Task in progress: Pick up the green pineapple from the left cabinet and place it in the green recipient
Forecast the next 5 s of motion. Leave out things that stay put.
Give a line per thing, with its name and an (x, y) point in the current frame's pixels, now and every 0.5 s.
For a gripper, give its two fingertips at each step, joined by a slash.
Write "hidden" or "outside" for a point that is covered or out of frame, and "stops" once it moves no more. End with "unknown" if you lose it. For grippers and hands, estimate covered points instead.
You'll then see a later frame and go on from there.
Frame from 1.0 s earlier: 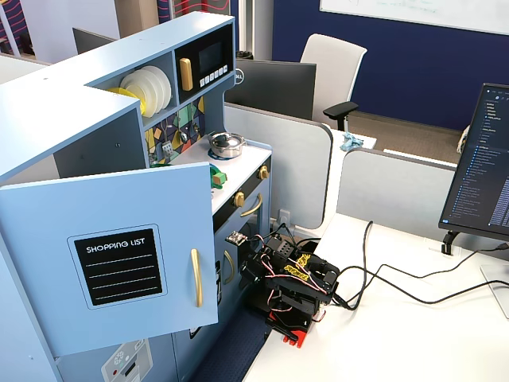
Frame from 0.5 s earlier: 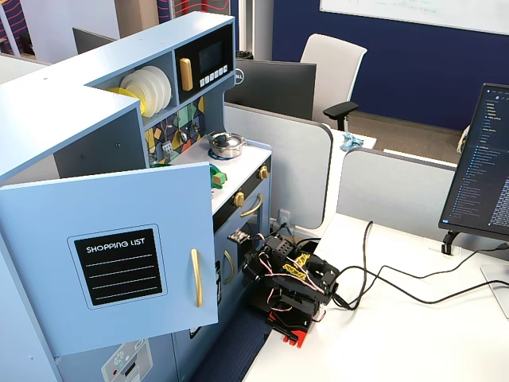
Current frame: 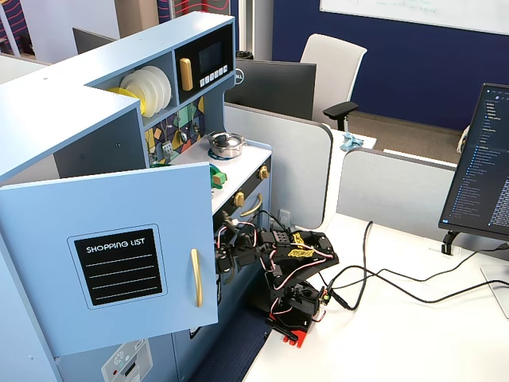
black robot gripper: (196, 277)/(196, 271) (184, 272)/(185, 255) (161, 272)/(165, 253) (145, 275)/(149, 255) (132, 276)/(136, 258) (124, 273)/(127, 261) (132, 262)/(134, 252) (162, 233)/(165, 223) (181, 199)/(186, 190) (170, 179)/(176, 170) (173, 177)/(181, 166)

